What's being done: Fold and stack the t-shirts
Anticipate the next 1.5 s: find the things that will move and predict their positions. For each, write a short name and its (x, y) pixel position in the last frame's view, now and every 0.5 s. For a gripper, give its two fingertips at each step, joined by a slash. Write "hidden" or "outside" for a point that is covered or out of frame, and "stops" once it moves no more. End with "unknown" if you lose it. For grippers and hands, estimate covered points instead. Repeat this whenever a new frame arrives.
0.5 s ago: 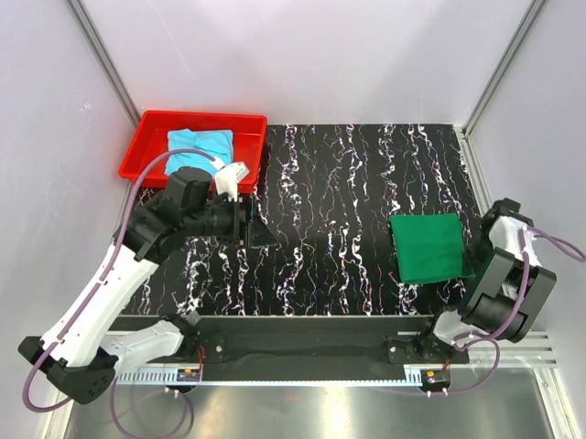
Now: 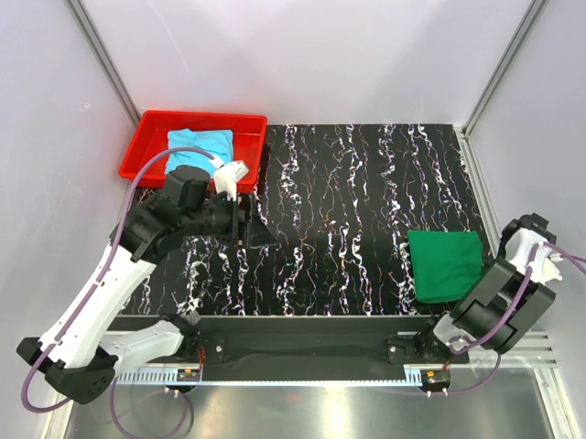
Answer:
folded green t-shirt: (447, 265) (453, 270) (456, 274) (457, 275)
robot's right gripper: (485, 291)/(485, 291) (497, 296)/(497, 296) (497, 294)/(500, 306) (479, 252)/(489, 273)

